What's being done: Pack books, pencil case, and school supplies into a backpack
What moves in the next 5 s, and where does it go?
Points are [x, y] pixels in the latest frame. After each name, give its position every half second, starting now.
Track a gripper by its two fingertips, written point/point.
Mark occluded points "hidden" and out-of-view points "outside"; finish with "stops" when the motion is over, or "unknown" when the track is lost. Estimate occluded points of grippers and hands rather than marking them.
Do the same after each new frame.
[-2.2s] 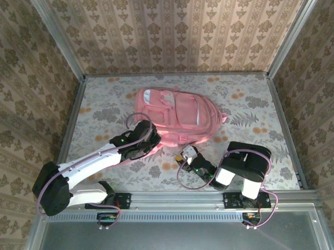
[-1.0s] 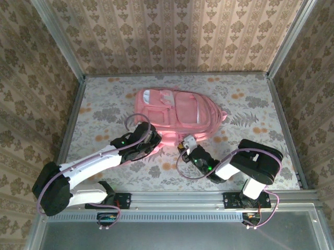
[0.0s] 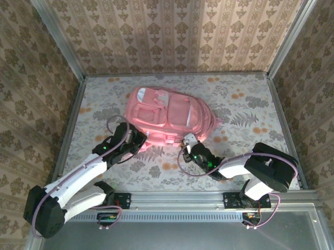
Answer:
pink backpack: [169, 117] [163, 116] [183, 112] [184, 111] [185, 110] [186, 109] [186, 111] [186, 113] stops
left gripper: [147, 136]/[145, 139] [139, 133]/[138, 135] [148, 111]/[146, 114] [156, 118]/[154, 121] [164, 125]/[162, 128] [168, 130]/[166, 133] [168, 131]/[166, 134] [168, 131]/[166, 134] [168, 131]/[166, 134] [166, 131]/[165, 134] [165, 131]/[163, 134]
right gripper: [182, 142]/[185, 139] [191, 139]/[194, 136] [179, 147]/[182, 144] [179, 147]/[181, 144] [178, 148]/[180, 145] [178, 149]/[180, 146] [179, 148]/[180, 145] [180, 146]/[181, 143] stops

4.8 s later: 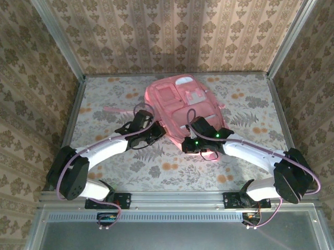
pink backpack: [185, 114] [184, 114] [182, 115] [182, 116] [182, 115] [181, 118] [184, 121] [185, 122] [185, 122] [182, 121] [178, 119]
left gripper: [165, 131]/[164, 134] [164, 132]/[162, 135] [161, 133]/[159, 136] [166, 134]/[164, 137] [165, 133]/[163, 136] [163, 141]/[161, 144] [182, 116]/[181, 119] [202, 124]/[200, 126] [206, 128]/[204, 131] [199, 120]/[197, 123] [190, 109]/[189, 113]
right gripper: [183, 146]/[184, 143] [182, 147]/[183, 144] [181, 148]/[182, 144] [183, 149]/[184, 146] [180, 151]/[181, 147] [187, 159]/[188, 155] [199, 163]/[200, 160] [201, 162]/[202, 159] [201, 162]/[202, 159] [201, 158]/[202, 155] [201, 154]/[202, 150]

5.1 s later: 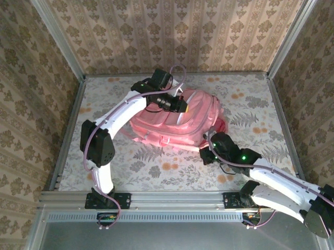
pink backpack: [177, 119] [176, 118] [175, 118] [173, 118] [173, 116] [174, 115] [174, 114] [172, 114] stops
left gripper: [188, 107]/[187, 111] [162, 117]/[161, 121] [157, 127]/[154, 132] [164, 136]/[159, 144] [160, 133]/[157, 139] [162, 127]/[160, 131] [169, 130]/[167, 136] [177, 139]/[177, 146] [184, 140]/[185, 146] [187, 137]/[188, 143] [187, 137]/[188, 143]
right gripper: [200, 153]/[202, 149] [190, 154]/[192, 151] [185, 155]/[187, 152] [184, 155]/[185, 152] [185, 153]/[187, 150] [186, 151]/[187, 148] [186, 149]/[187, 146] [187, 146]/[188, 143] [189, 143]/[189, 140] stops

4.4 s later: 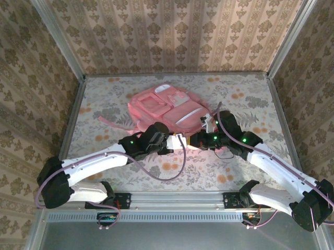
pink backpack: [171, 116] [172, 117] [173, 117] [173, 117] [173, 117] [173, 118] [171, 121] [167, 126] [163, 125] stops
left gripper: [187, 137]/[188, 143] [187, 137]/[188, 143] [187, 137]/[187, 142] [186, 137]/[186, 143] [184, 137]/[185, 142] [181, 137]/[182, 141] [169, 137]/[170, 141] [156, 141]/[154, 145] [147, 146]/[145, 150] [147, 149]/[141, 157] [148, 150]/[141, 158]
right gripper: [189, 141]/[189, 138] [189, 142]/[189, 139] [188, 143]/[189, 140] [186, 143]/[187, 140] [192, 145]/[193, 142] [200, 146]/[201, 143] [202, 149]/[203, 146] [185, 157]/[186, 154] [169, 156]/[170, 153] [163, 157]/[164, 153] [167, 158]/[168, 155]

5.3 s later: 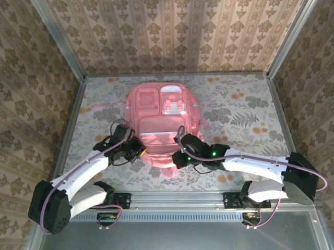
pink backpack: [162, 123] [162, 123] [162, 121] [162, 119] [161, 117] [161, 117] [162, 116] [162, 115] [161, 115] [159, 115] [158, 115]
left gripper: [146, 150]/[143, 154] [144, 147]/[141, 152] [140, 142]/[136, 146] [138, 141]/[133, 149] [137, 145]/[130, 157] [139, 145]/[133, 155] [141, 144]/[137, 151] [140, 139]/[137, 144] [139, 138]/[136, 143] [134, 138]/[132, 142] [134, 137]/[131, 142]
right gripper: [173, 158]/[174, 155] [184, 157]/[185, 154] [185, 155]/[186, 152] [175, 154]/[176, 151] [156, 154]/[157, 151] [154, 154]/[155, 151] [157, 154]/[158, 151] [163, 151]/[165, 148] [168, 149]/[170, 146] [172, 149]/[174, 145] [167, 151]/[169, 143]

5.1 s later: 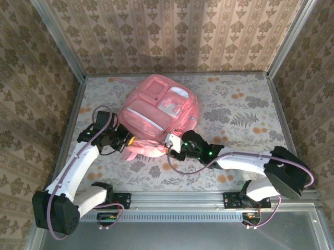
pink backpack: [158, 115] [158, 115] [156, 112] [154, 111] [154, 112] [153, 113] [152, 113] [150, 113] [151, 118] [152, 121] [152, 122]
left gripper: [134, 137]/[131, 142] [133, 136]/[130, 141] [132, 134]/[129, 139] [130, 132]/[128, 137] [130, 132]/[128, 137] [130, 135]/[128, 140] [130, 136]/[127, 141] [133, 126]/[131, 130] [153, 117]/[151, 121] [165, 122]/[163, 125] [166, 131]/[164, 135]
right gripper: [166, 152]/[168, 143] [158, 147]/[160, 141] [160, 143]/[168, 129] [166, 145]/[173, 131] [171, 149]/[177, 136] [163, 147]/[169, 133] [153, 145]/[161, 133] [149, 146]/[158, 134] [155, 152]/[163, 140] [160, 156]/[167, 144] [162, 158]/[169, 145]

